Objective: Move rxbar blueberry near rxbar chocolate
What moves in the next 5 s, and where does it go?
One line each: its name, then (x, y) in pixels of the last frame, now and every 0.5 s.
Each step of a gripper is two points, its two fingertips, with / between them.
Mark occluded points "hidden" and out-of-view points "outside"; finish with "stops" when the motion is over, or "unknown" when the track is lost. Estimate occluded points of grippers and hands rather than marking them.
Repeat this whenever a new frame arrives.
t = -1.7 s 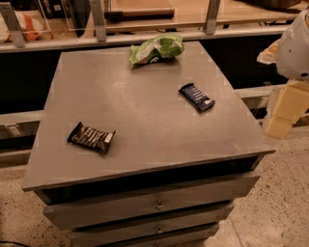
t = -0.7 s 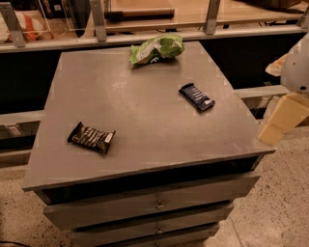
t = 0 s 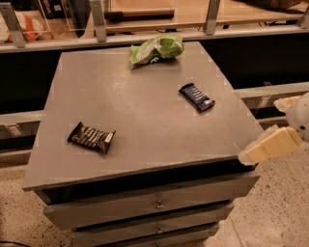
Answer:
robot gripper: (241, 159)/(276, 103) (229, 150)/(274, 101) (222, 145)/(272, 99) (218, 140)/(270, 97) (209, 135)/(262, 96) (197, 129)/(251, 94) (190, 124)/(242, 93) (186, 119)/(234, 91) (184, 115)/(228, 88) (181, 112)/(226, 86) (179, 109)/(220, 86)

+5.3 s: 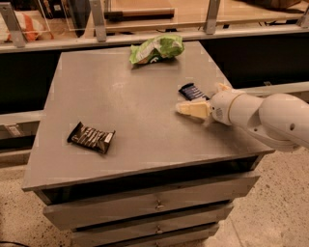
blue rxbar blueberry bar: (196, 97) (193, 98) (192, 98) (191, 99) (187, 103) (168, 113) (150, 124) (139, 132) (136, 133) stops
robot gripper: (177, 107)/(215, 86) (177, 104)/(200, 89) (180, 98)/(193, 90) (179, 99)/(192, 91) (174, 103)/(186, 94) (155, 115)/(166, 103) (137, 128)/(146, 112) (125, 137)/(135, 119) (122, 137)/(131, 120) (121, 136)/(130, 119) (120, 140)/(135, 114)

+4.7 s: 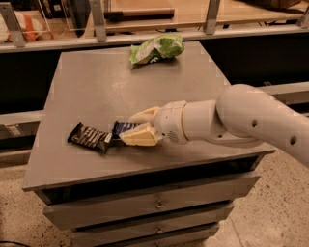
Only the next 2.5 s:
robot gripper: (121, 136)/(130, 119) (119, 142)/(138, 111) (118, 149)/(146, 103) (127, 147)/(157, 98) (140, 140)/(172, 91) (150, 133)/(183, 85)

